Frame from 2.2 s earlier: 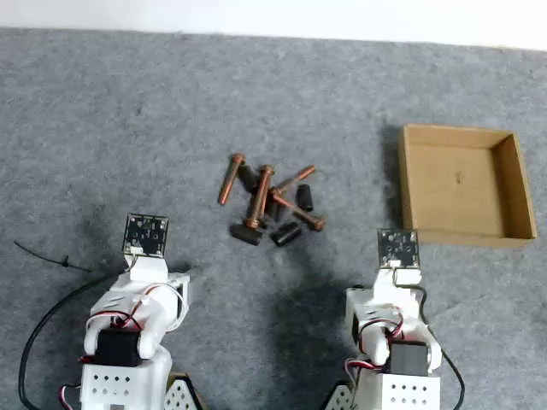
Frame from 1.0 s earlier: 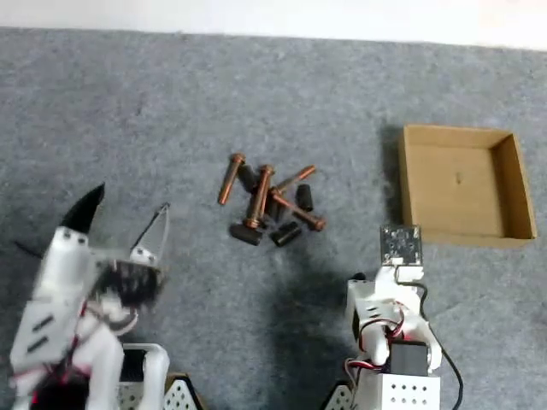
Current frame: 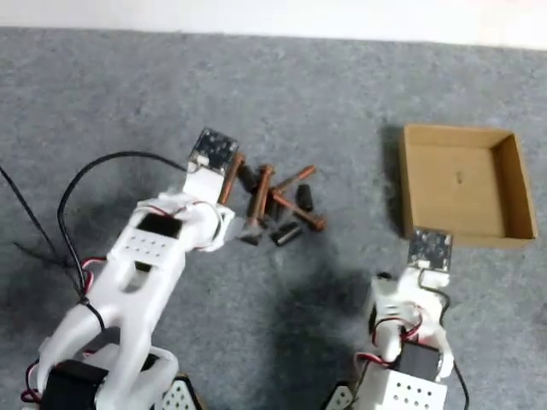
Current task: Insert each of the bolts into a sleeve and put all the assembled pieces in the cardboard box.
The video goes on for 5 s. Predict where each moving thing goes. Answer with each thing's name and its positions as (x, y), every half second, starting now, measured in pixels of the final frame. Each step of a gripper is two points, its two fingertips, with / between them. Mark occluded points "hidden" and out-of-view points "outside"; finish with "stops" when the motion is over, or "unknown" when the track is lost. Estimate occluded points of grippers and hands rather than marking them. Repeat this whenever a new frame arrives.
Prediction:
left gripper: (196, 216)/(259, 231) (172, 208)/(229, 214) (174, 206)/(242, 209) (174, 206)/(243, 208) (174, 206)/(243, 208) (176, 207)/(245, 210) (179, 207)/(247, 212) (194, 208)/(257, 215) (221, 198)/(275, 206) (232, 180)/(283, 188) (234, 178)/(280, 192)
right gripper: (380, 273)/(388, 274) (350, 277)/(359, 274) (315, 214)/(341, 205) (291, 198)/(319, 193) (296, 201)/(314, 198) (302, 203)/(319, 201) (308, 205)/(325, 203) (312, 212)/(329, 210) stops

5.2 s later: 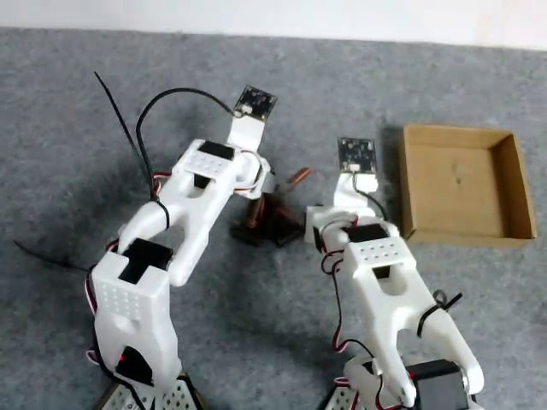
copper bolt: (257, 202) (250, 181) hidden hidden (225, 169) hidden (156, 220) stops
black sleeve: (245, 234) (239, 249) stops
black sleeve: (275, 215) (280, 230) stops
left gripper: (235, 177)/(279, 193) (244, 182)/(256, 187) (232, 184)/(244, 190) (217, 183)/(229, 188) (220, 164)/(233, 168) (219, 171)/(233, 174) (178, 196)/(191, 198) (152, 206)/(166, 208) (150, 215)/(169, 219) (149, 221)/(167, 226) (152, 212)/(160, 223)
right gripper: (312, 214)/(329, 213) (312, 214)/(329, 213) (310, 214)/(327, 213) (291, 208)/(309, 205) (291, 198)/(309, 195) (288, 207)/(306, 202) (285, 215)/(304, 209) stops

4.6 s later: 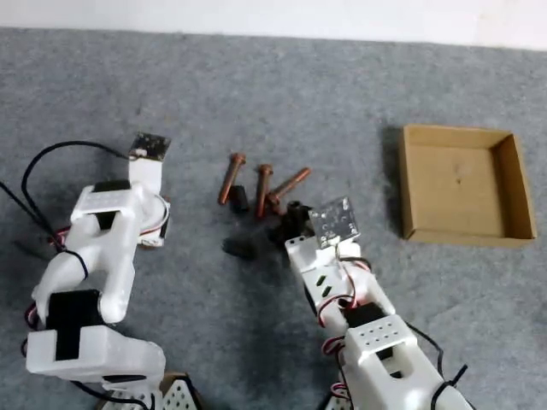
copper bolt: (157, 220) (157, 216) (160, 207) (158, 206) (157, 202) (158, 196) (158, 196) (157, 196) (157, 196) (155, 194) (169, 179)
left gripper: (150, 220)/(166, 225) (152, 210)/(159, 223) (148, 202)/(152, 216) (138, 199)/(170, 201) (154, 219)/(180, 201) (158, 211)/(178, 187) (155, 212)/(171, 186) (152, 212)/(164, 184) (146, 210)/(154, 185) (138, 206)/(144, 186) (146, 183)/(153, 169)

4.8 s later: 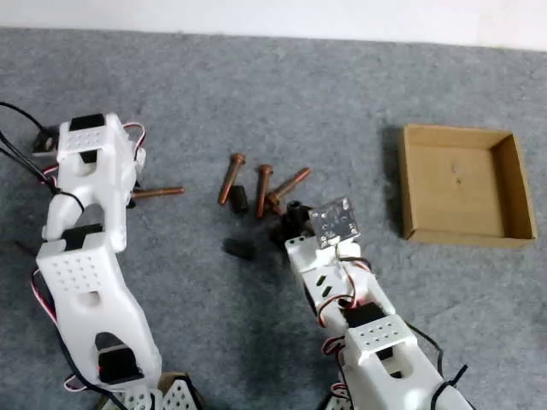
copper bolt: (155, 193) (191, 159) (215, 173) (239, 187) (252, 194) (247, 191) (244, 196) (244, 196) (250, 203) (279, 225) (287, 220)
black sleeve: (295, 214) (295, 214) (289, 212) (282, 210) (278, 214) (278, 222) (278, 224) (277, 226) (277, 227) (277, 225) (285, 219)
left gripper: (133, 204)/(138, 187) (166, 152)/(175, 142) (191, 159)/(204, 155) (216, 165)/(232, 169) (228, 167)/(247, 173) (223, 165)/(241, 167) (222, 171)/(239, 171) (225, 173)/(242, 173) (232, 183)/(251, 188) (242, 217)/(285, 225) (157, 181)/(196, 153)
right gripper: (285, 215)/(304, 209) (285, 215)/(304, 209) (277, 212)/(295, 204) (268, 209)/(286, 198) (263, 212)/(280, 198) (263, 220)/(281, 206) (264, 222)/(281, 208) (261, 224)/(279, 209) (261, 225)/(279, 210) (263, 228)/(281, 213) (272, 219)/(290, 204)

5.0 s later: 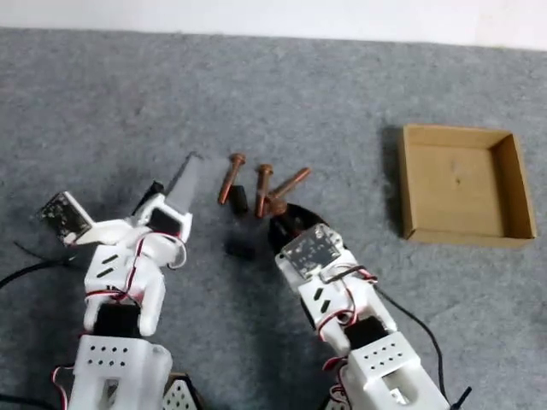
copper bolt: (287, 220) (365, 212) (455, 152) (455, 184) (456, 203) stops
copper bolt: (297, 220) (297, 220) (297, 220) (297, 220) (297, 220) (297, 220) (297, 220) (297, 216) (298, 211) (300, 205) (300, 205)
black sleeve: (285, 219) (365, 210) (456, 149) (457, 180) (458, 199) stops
left gripper: (157, 181)/(196, 153) (156, 188)/(162, 191) stops
right gripper: (272, 219)/(290, 204) (355, 205)/(374, 204) (445, 143)/(465, 148) (374, 168)/(405, 170) (310, 204)/(343, 200) (278, 238)/(304, 228) (278, 244)/(303, 237) (279, 239)/(304, 232) (282, 233)/(308, 228) (293, 227)/(319, 224) (293, 226)/(320, 223)

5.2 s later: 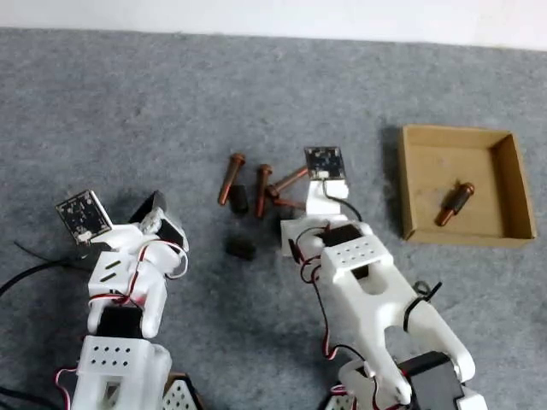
black sleeve: hidden hidden hidden hidden hidden hidden (311, 221) (316, 209) (317, 207) (316, 212) (315, 219)
left gripper: (157, 190)/(162, 194) (157, 190)/(162, 194) (157, 190)/(162, 194) (157, 190)/(162, 194) (157, 190)/(162, 194) (157, 190)/(162, 194) (157, 190)/(162, 194) (158, 189)/(164, 190) (167, 180)/(180, 175) (199, 170)/(221, 164) (222, 179)/(249, 173)
right gripper: (293, 228)/(320, 225) (291, 226)/(317, 223) (292, 233)/(316, 230) (293, 232)/(315, 229) (294, 231)/(312, 229) (297, 228)/(314, 225) (302, 220)/(320, 216) (306, 209)/(327, 206) (307, 208)/(327, 204) (306, 214)/(326, 210) (304, 221)/(325, 216)

